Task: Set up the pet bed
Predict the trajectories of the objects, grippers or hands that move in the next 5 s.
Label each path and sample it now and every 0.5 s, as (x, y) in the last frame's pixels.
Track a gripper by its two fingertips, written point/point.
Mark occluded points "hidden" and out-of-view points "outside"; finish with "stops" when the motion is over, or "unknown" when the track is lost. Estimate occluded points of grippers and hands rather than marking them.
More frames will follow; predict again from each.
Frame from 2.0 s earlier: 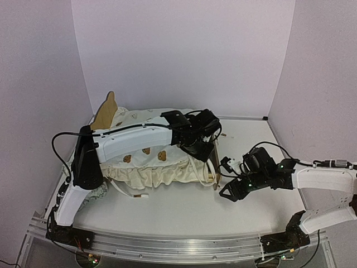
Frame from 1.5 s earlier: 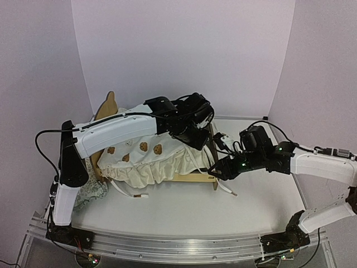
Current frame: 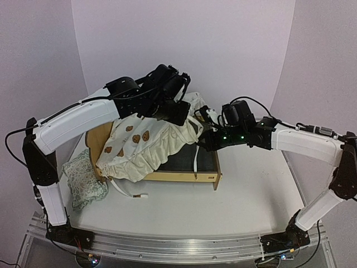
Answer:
bear-print ruffled cushion with ties: (148, 134) (149, 135) (149, 136) (149, 136) (149, 136) (149, 137) (150, 138) (149, 139) stops
robot's left gripper: (182, 113)/(182, 113) (183, 115)/(183, 115) (183, 116)/(183, 116) (183, 116)/(183, 116) (184, 116)/(184, 116) (184, 119)/(184, 119) (186, 123)/(186, 123) (181, 121)/(181, 121) (180, 121)/(180, 121) (184, 125)/(184, 125) (185, 126)/(185, 126)
robot's right gripper: (196, 143)/(197, 143) (196, 135)/(196, 135) (199, 143)/(199, 142) (202, 149)/(202, 149) (200, 144)/(200, 144) (200, 153)/(200, 153) (202, 155)/(202, 155) (183, 145)/(183, 145) (187, 155)/(187, 155) (200, 163)/(201, 163) (203, 165)/(213, 163)

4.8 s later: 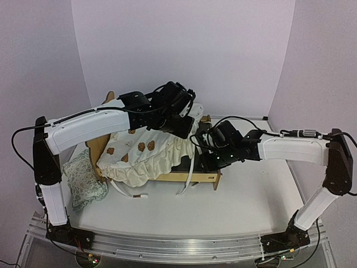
bear-print ruffled cushion with ties: (151, 141) (151, 141) (151, 141) (151, 142) (151, 142) (152, 143) (152, 144) (154, 146) (156, 148) stops
robot's left gripper: (185, 126)/(185, 126) (186, 125)/(186, 125) (186, 126)/(186, 126) (185, 127)/(185, 127) (185, 127)/(185, 127) (185, 130)/(185, 130) (184, 131)/(184, 131) (186, 136)/(186, 136) (197, 151)/(197, 151) (194, 151)/(208, 158) (170, 147)/(189, 155)
robot's right gripper: (198, 167)/(206, 165) (203, 189)/(214, 186) (193, 192)/(205, 190) (190, 186)/(203, 185) (187, 185)/(199, 184) (194, 186)/(194, 186) (196, 195)/(196, 195) (195, 207)/(195, 207) (214, 209)/(214, 209) (225, 219)/(225, 219) (220, 206)/(220, 206)

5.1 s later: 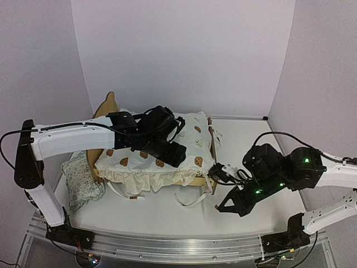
robot's left gripper: (166, 151)/(184, 159) (161, 171)/(176, 179) (167, 185)/(180, 192) (171, 194)/(183, 202) (166, 196)/(178, 203) (167, 196)/(178, 203) (179, 201)/(191, 209) (198, 221)/(210, 230) (205, 225)/(208, 227) (180, 223)/(185, 226) (205, 220)/(219, 230)
robot's right gripper: (220, 210)/(220, 210) (210, 230)/(214, 227) (208, 215)/(220, 206) (197, 206)/(210, 200) (203, 200)/(206, 199) (224, 185)/(224, 185) (234, 183)/(234, 182) (233, 177)/(233, 177) (234, 175)/(234, 175) (233, 178)/(233, 178) (232, 175)/(232, 175)

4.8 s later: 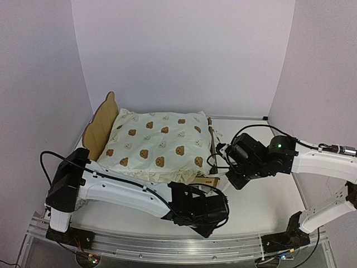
robot's left gripper: (195, 218)/(210, 228) (203, 224)/(215, 232) (195, 225)/(195, 225) (179, 215)/(179, 215) (193, 212)/(193, 212) (204, 223)/(204, 223) (205, 221)/(216, 228) (172, 197)/(185, 202) (170, 193)/(181, 196) (174, 191)/(183, 194) (178, 192)/(183, 193)
robot's right gripper: (232, 175)/(232, 175) (232, 175)/(232, 175) (231, 177)/(231, 177) (224, 191)/(224, 191) (205, 201)/(205, 201) (215, 208)/(221, 206) (222, 204)/(229, 201) (214, 198)/(221, 195) (212, 199)/(220, 195) stops

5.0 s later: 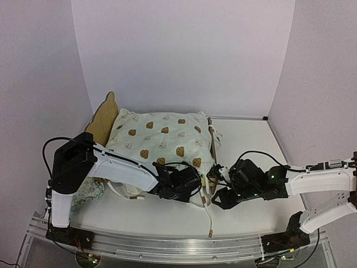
robot's left gripper: (178, 192)/(183, 193) (179, 197)/(179, 197) (179, 206)/(179, 206) (180, 203)/(180, 203) (180, 204)/(180, 204) (188, 199)/(188, 199) (204, 187)/(204, 187) (207, 185)/(207, 185) (210, 183)/(210, 183) (212, 182)/(212, 182) (213, 182)/(213, 182)
robot's right gripper: (213, 201)/(220, 197) (212, 202)/(219, 198) (205, 201)/(214, 197) (202, 196)/(211, 191) (206, 191)/(208, 190) (211, 189)/(211, 189) (212, 190)/(212, 190) (208, 193)/(208, 193) (203, 198)/(205, 197) (208, 198)/(217, 191) (230, 187)/(236, 183)

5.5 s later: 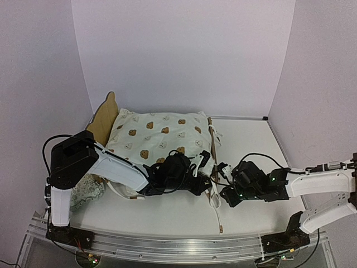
robot's left gripper: (213, 183)/(213, 183) (213, 183)/(213, 183) (213, 183)/(213, 183) (210, 183)/(213, 184) (199, 191)/(212, 198) (197, 200)/(213, 207) (200, 203)/(213, 209) (200, 208)/(207, 212) (202, 213)/(202, 213) (179, 202)/(179, 202) (168, 196)/(168, 196)
robot's right gripper: (221, 194)/(225, 191) (211, 195)/(215, 192) (210, 192)/(214, 190) (212, 191)/(213, 191) (222, 188)/(222, 188) (211, 174)/(211, 174) (208, 176)/(208, 176) (211, 178)/(211, 178) (210, 173)/(210, 173) (229, 157)/(229, 157) (251, 147)/(251, 147)

